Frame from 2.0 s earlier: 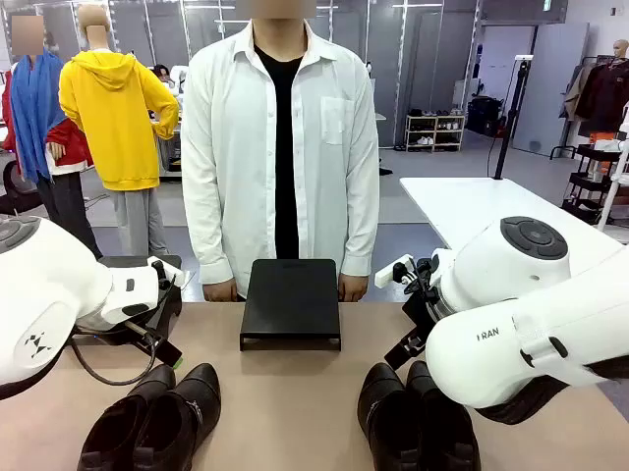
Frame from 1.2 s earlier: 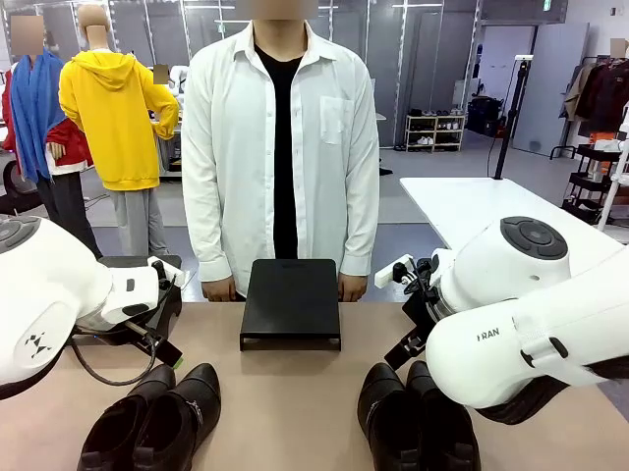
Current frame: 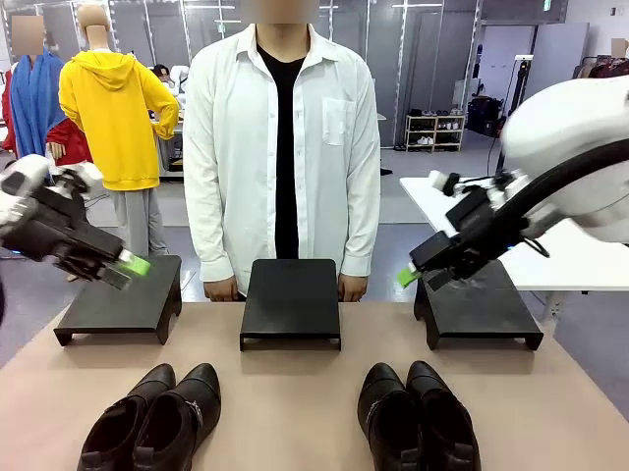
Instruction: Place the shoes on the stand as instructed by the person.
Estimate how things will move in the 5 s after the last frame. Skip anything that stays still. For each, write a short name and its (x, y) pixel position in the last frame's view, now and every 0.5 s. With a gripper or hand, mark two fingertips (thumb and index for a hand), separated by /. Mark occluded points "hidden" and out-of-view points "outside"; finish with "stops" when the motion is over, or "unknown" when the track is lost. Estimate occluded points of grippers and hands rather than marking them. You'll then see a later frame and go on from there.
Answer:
hand on the right: (341, 296)/(347, 301) (339, 296)/(345, 301) (341, 293)/(345, 301) (361, 267)/(366, 274) (392, 225)/(401, 231) (424, 184)/(436, 188) (417, 196)/(433, 204) (410, 208)/(430, 219) (403, 220)/(428, 235) (408, 220)/(431, 234) (411, 218)/(434, 232)
robot's left gripper: (139, 269)/(124, 281) outside outside outside stops
robot's right gripper: (431, 288)/(403, 280) (533, 296)/(529, 260) outside outside outside outside outside outside outside (588, 312)/(562, 272) (517, 344)/(467, 318)

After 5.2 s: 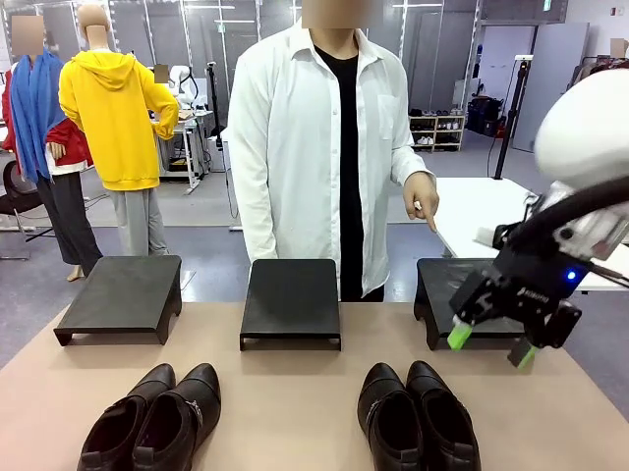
pair of black leather shoes: (420, 420) (420, 420) (420, 420) (420, 420) (420, 420) (419, 420) (418, 420) (417, 419) (419, 408) (424, 379) (434, 351)
robot's right gripper: (511, 365)/(454, 346) (491, 408)/(429, 398) (468, 410)/(409, 406) (457, 417)/(400, 416) (450, 428)/(394, 430) (429, 447)/(409, 448) (419, 448)/(418, 448) (422, 448)/(417, 448) (425, 421)/(420, 421) (434, 375)/(430, 375) (435, 376)/(430, 376)

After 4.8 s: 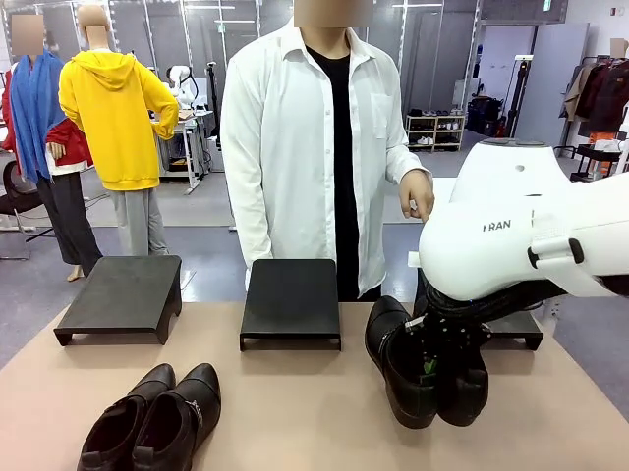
pair of black leather shoes: (428, 362) (444, 334) (461, 307) (476, 279) (480, 262) (477, 263) (473, 273) (473, 280) stops
hand on the right: (407, 217)/(429, 231) (407, 216)/(429, 231) (406, 216)/(429, 231) (406, 216)/(429, 230) (406, 215)/(429, 228) (404, 213)/(429, 225) (404, 211)/(430, 223) (404, 219)/(428, 231) (387, 249)/(399, 262) (383, 267)/(392, 270) (383, 285)/(390, 287)
robot's right gripper: (434, 372)/(430, 372) (435, 378)/(431, 378) (458, 335)/(454, 336) (483, 291)/(479, 291) (488, 268)/(485, 268) (484, 272)/(480, 272) (480, 283)/(476, 283) (479, 289)/(476, 289) (492, 285)/(463, 285) (494, 279)/(462, 279) (499, 276)/(458, 276)

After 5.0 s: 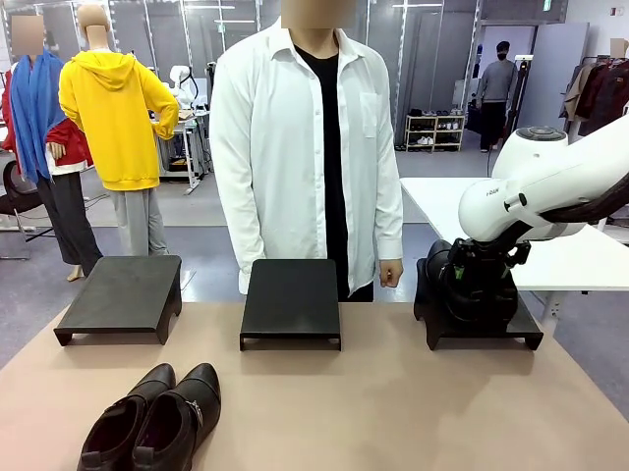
hand on the left: outside outside outside (243, 300)/(236, 307) (248, 294)/(242, 300) (253, 288)/(247, 293) (263, 278)/(257, 282) (278, 261)/(273, 267) (295, 233)/(290, 241) (290, 188)/(281, 202) (281, 229)/(275, 250)
hand on the right: (383, 285)/(390, 287) (376, 288)/(384, 289) (370, 290)/(377, 292) (363, 293)/(371, 295) (373, 295)/(380, 298) (383, 296)/(390, 300) (390, 297)/(396, 301) (391, 296)/(397, 301) (389, 295)/(395, 300) (371, 296)/(378, 300) (363, 287)/(371, 289)
robot's right gripper: (499, 276)/(458, 276) (499, 277)/(459, 276) (499, 274)/(459, 273) (522, 255)/(477, 248) (585, 282)/(539, 260) (624, 340)/(596, 300) outside/(619, 344) (626, 402)/(624, 350) stops

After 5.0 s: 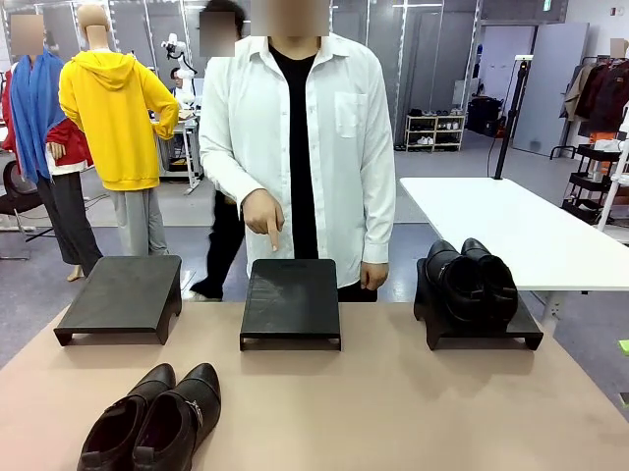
hand on the left: (281, 229)/(275, 250) (285, 233)/(281, 254) (291, 232)/(284, 251) (302, 228)/(291, 246) (306, 223)/(292, 240) (305, 222)/(291, 239) (301, 224)/(287, 241) stops
hand on the right: (363, 287)/(371, 289) (361, 285)/(369, 287) (367, 284)/(375, 287) (388, 285)/(395, 289) (396, 290)/(403, 294) (394, 291)/(401, 296) (386, 290)/(393, 295) (379, 291)/(386, 295) stops
robot's left gripper: outside outside outside outside (72, 323)/(35, 332) (116, 360)/(72, 360) (124, 360)/(80, 361) (127, 366)/(77, 369) (153, 395)/(95, 404) (168, 411)/(108, 420) (167, 418)/(108, 424)

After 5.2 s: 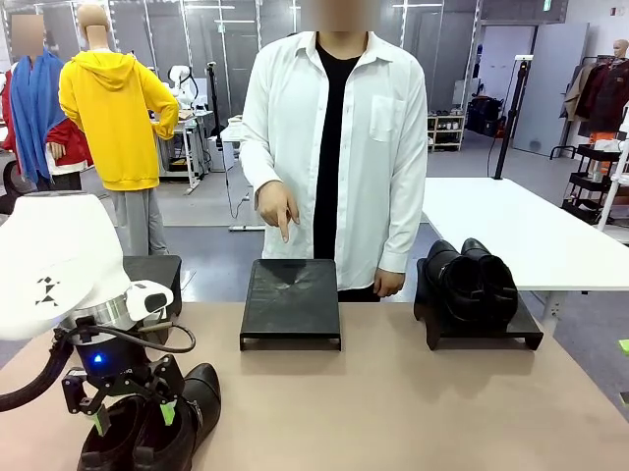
pair of black leather shoes: (151, 422) (151, 422) (151, 422) (151, 422) (153, 418) (155, 413) (184, 372) (212, 331) (243, 297) (267, 276) (277, 269)
robot's left gripper: (168, 421)/(109, 428) (170, 427)/(111, 435) (152, 444)/(135, 446) (144, 446)/(143, 446) (147, 447)/(142, 447) (151, 428)/(146, 429) (158, 394)/(153, 394) (207, 342)/(203, 342) (241, 301)/(237, 301) (266, 287)/(263, 287) (279, 277)/(276, 277)

